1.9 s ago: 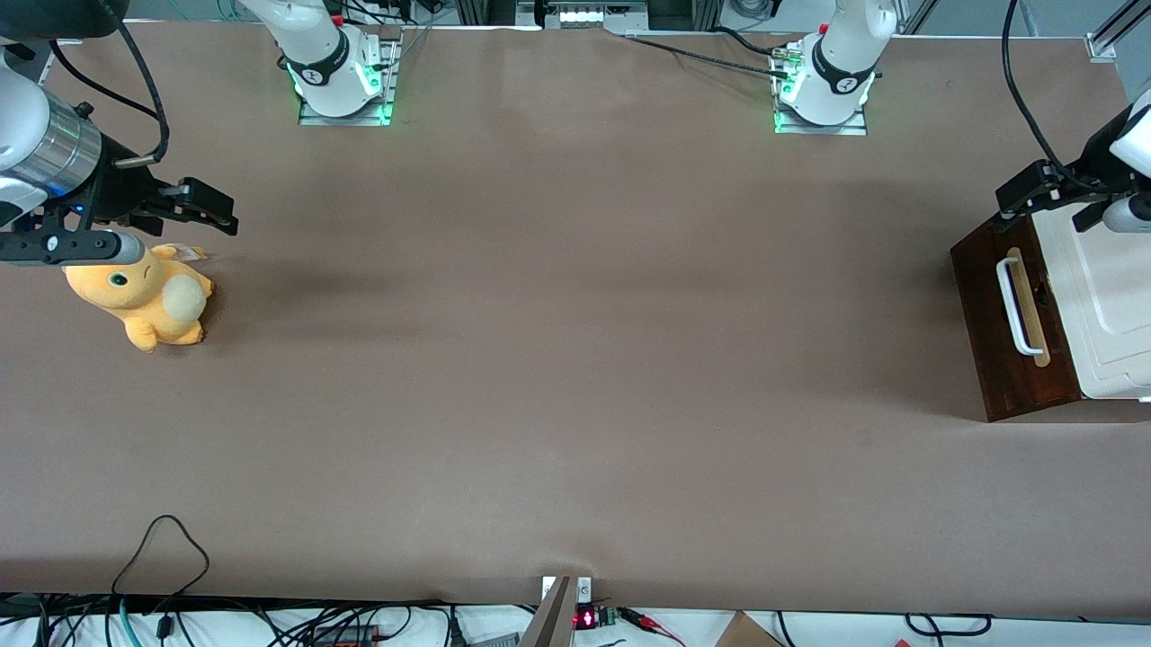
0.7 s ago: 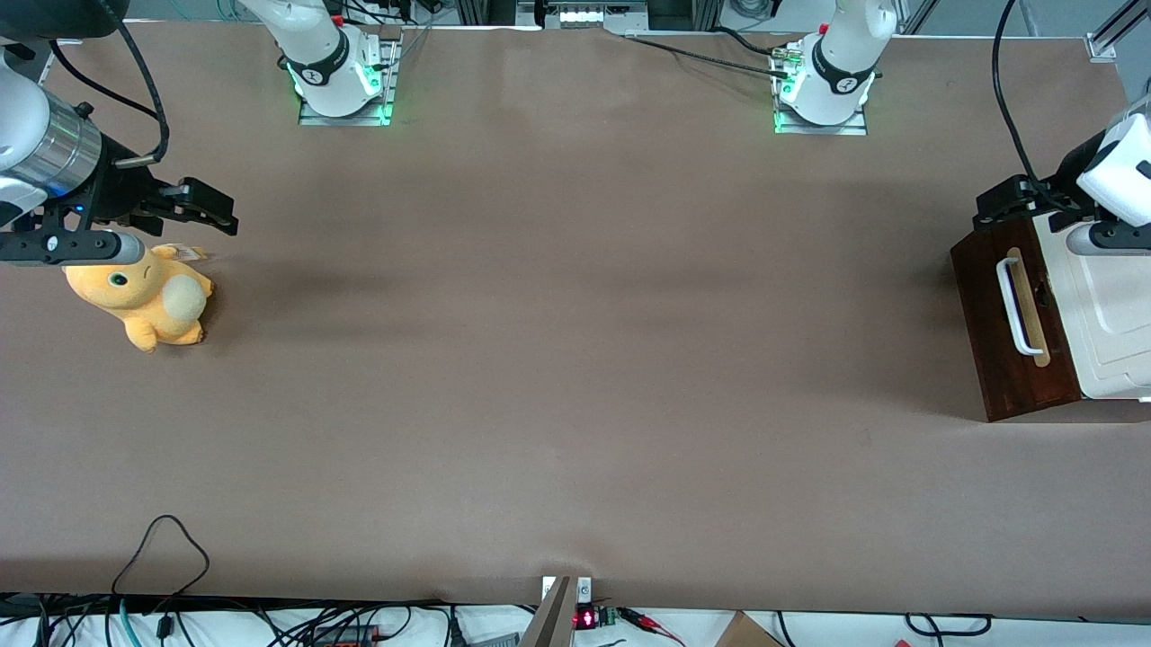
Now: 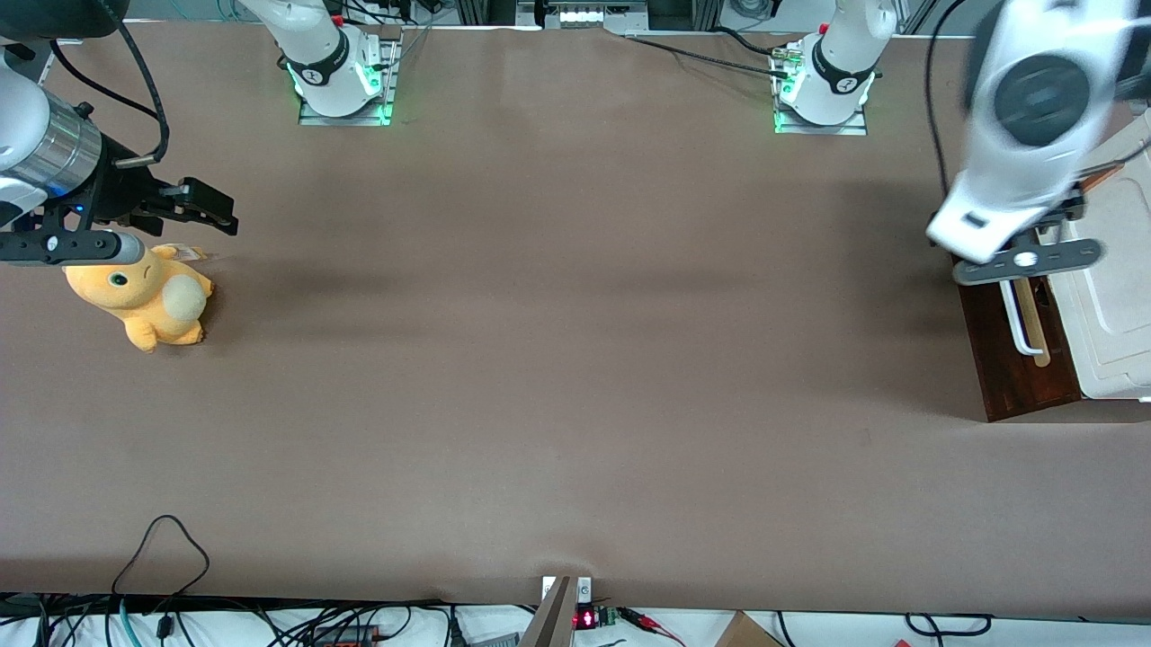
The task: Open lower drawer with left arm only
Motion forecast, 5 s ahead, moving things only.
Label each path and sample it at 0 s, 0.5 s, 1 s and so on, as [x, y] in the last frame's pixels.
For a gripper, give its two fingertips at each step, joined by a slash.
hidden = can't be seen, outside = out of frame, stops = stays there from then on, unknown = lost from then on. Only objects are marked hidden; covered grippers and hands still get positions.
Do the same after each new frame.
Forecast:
wooden drawer with white handle: [1075, 307] [1075, 307] [1075, 307] [1075, 307] [1075, 307] [1075, 307] [1075, 307] [1075, 307] [1073, 307] [1061, 308] [1049, 309]
gripper: [958, 242]/[1038, 227] [954, 259]/[1018, 240] [956, 276]/[1008, 263] [978, 303]/[1028, 292] [984, 306]/[1032, 294] [993, 306]/[1037, 292] [996, 306]/[1032, 293] [1004, 303]/[1036, 292] [1020, 300]/[1029, 296] [1019, 300]/[1028, 297] [1001, 303]/[1010, 300]

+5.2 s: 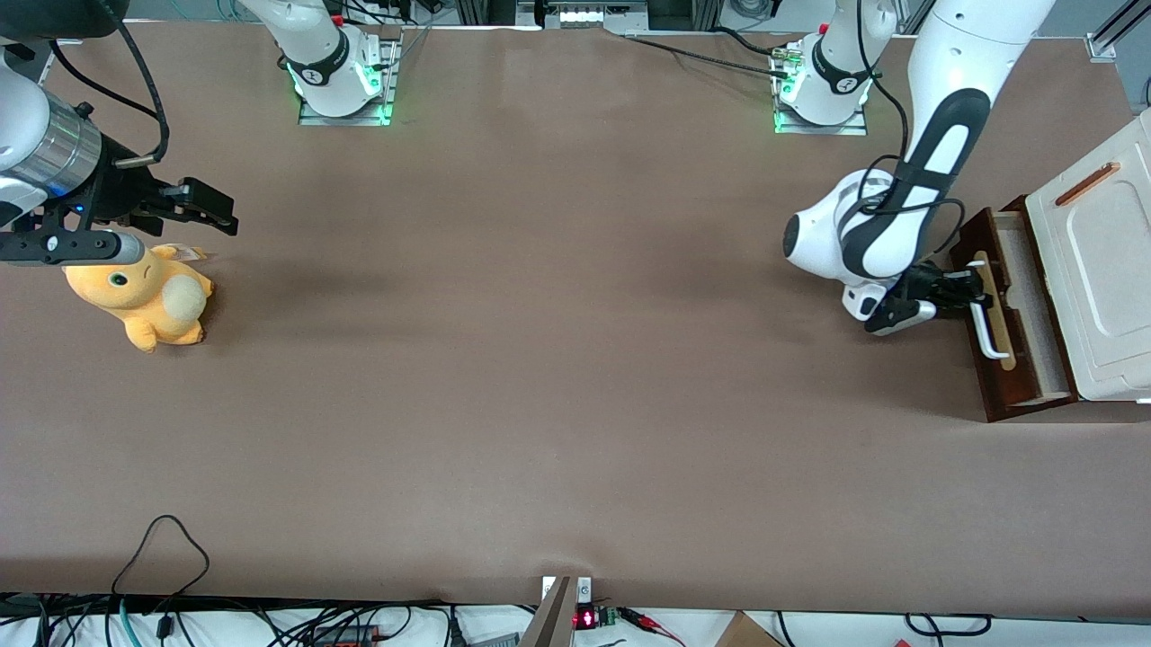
wooden drawer with white handle: [1045, 309] [1018, 309] [1000, 309] stops
gripper: [986, 304]/[994, 301] [959, 306]/[968, 303] [940, 308]/[948, 305] [908, 316]/[940, 309] [891, 309]/[941, 292] [875, 292]/[939, 274] [924, 255]/[1001, 243] [964, 223]/[1041, 220] [971, 200]/[1051, 197] [986, 212]/[1064, 209] [988, 212]/[1066, 209]

